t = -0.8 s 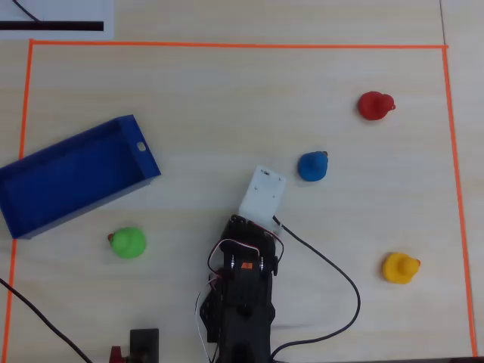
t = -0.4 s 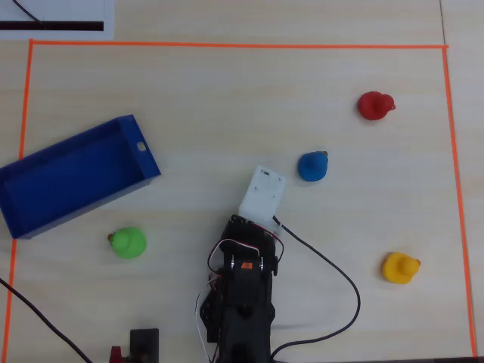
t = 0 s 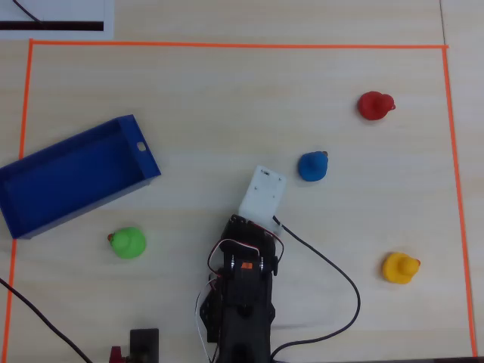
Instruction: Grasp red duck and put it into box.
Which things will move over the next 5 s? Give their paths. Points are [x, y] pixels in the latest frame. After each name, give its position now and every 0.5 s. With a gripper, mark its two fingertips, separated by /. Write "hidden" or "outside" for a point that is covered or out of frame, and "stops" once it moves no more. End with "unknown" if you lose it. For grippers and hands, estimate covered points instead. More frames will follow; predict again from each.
red duck: [375, 106] [375, 106] [375, 106] [375, 106] [375, 106] [375, 106] [375, 106] [375, 106] hidden hidden [240, 84]
black robot gripper: [245, 225]/[253, 225] [245, 225]/[253, 225] [244, 225]/[252, 225] [288, 123]/[318, 139] [321, 90]/[356, 111] [349, 80]/[381, 102] [365, 80]/[395, 102] [363, 88]/[391, 107] [373, 97]/[391, 109] [292, 85]/[311, 93] [168, 101]/[187, 101]

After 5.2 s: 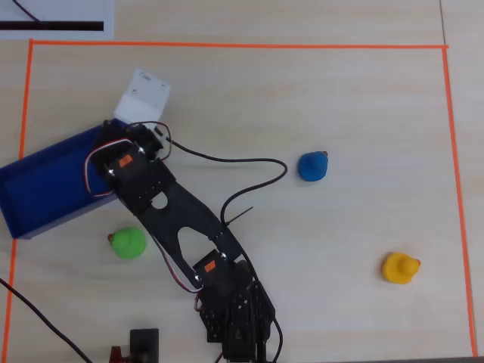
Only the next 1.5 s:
black robot gripper: [106, 127]/[124, 123] [47, 187]/[63, 177] [25, 152]/[66, 142] [201, 148]/[215, 147]

